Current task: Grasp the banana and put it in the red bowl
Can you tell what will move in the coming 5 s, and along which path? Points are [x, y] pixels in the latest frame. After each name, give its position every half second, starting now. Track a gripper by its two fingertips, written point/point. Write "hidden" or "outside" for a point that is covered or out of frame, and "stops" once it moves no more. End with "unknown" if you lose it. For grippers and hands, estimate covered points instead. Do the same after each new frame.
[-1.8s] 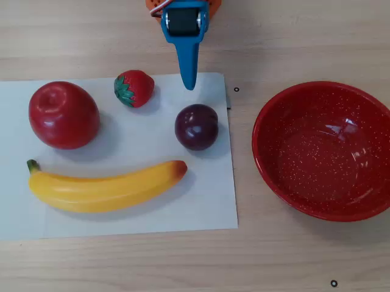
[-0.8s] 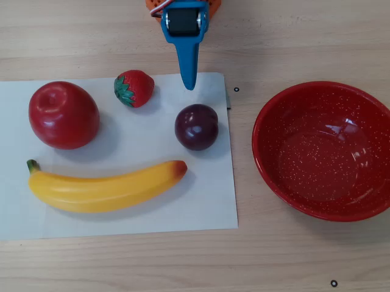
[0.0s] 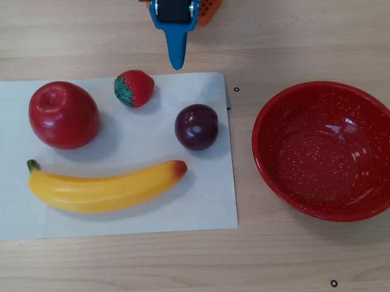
yellow banana: [107, 191] [107, 191] [107, 191] [107, 191] [107, 191] [107, 191] [107, 191] [107, 191] [109, 185] [112, 179] [111, 174]
blue robot gripper: [177, 69]/[178, 65] [159, 72]/[160, 68] [137, 100]/[139, 96] [119, 149]/[123, 127] [85, 195]/[96, 141] [90, 224]/[99, 150] [95, 231]/[104, 158] [100, 234]/[106, 163] [104, 222]/[107, 164] [106, 209]/[107, 164] [104, 203]/[107, 159]

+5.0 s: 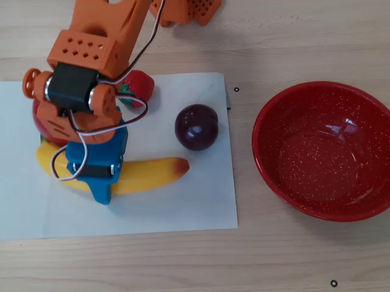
yellow banana: [111, 174] [128, 147] [169, 106] [237, 69] [295, 97] [318, 142] [315, 153] [310, 150] [309, 149] [309, 149] [316, 152]
red apple: [68, 113] [75, 110] [78, 109] stops
blue robot gripper: [104, 203]/[107, 159] [124, 180]/[127, 134] [171, 141]/[172, 94] [257, 100]/[241, 58] [325, 122]/[297, 86] [356, 162]/[319, 124] [351, 143]/[324, 116] [318, 90]/[309, 79] [261, 38]/[258, 33] [207, 30]/[206, 26] [183, 64]/[183, 60]

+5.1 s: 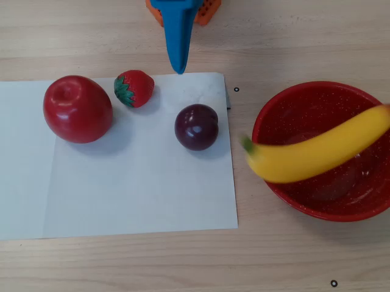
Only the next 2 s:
yellow banana: [319, 153] [314, 153] [318, 153] [326, 148] [328, 146]
blue robot gripper: [180, 73]/[180, 69] [183, 94]/[183, 89] [183, 91]/[183, 86] stops

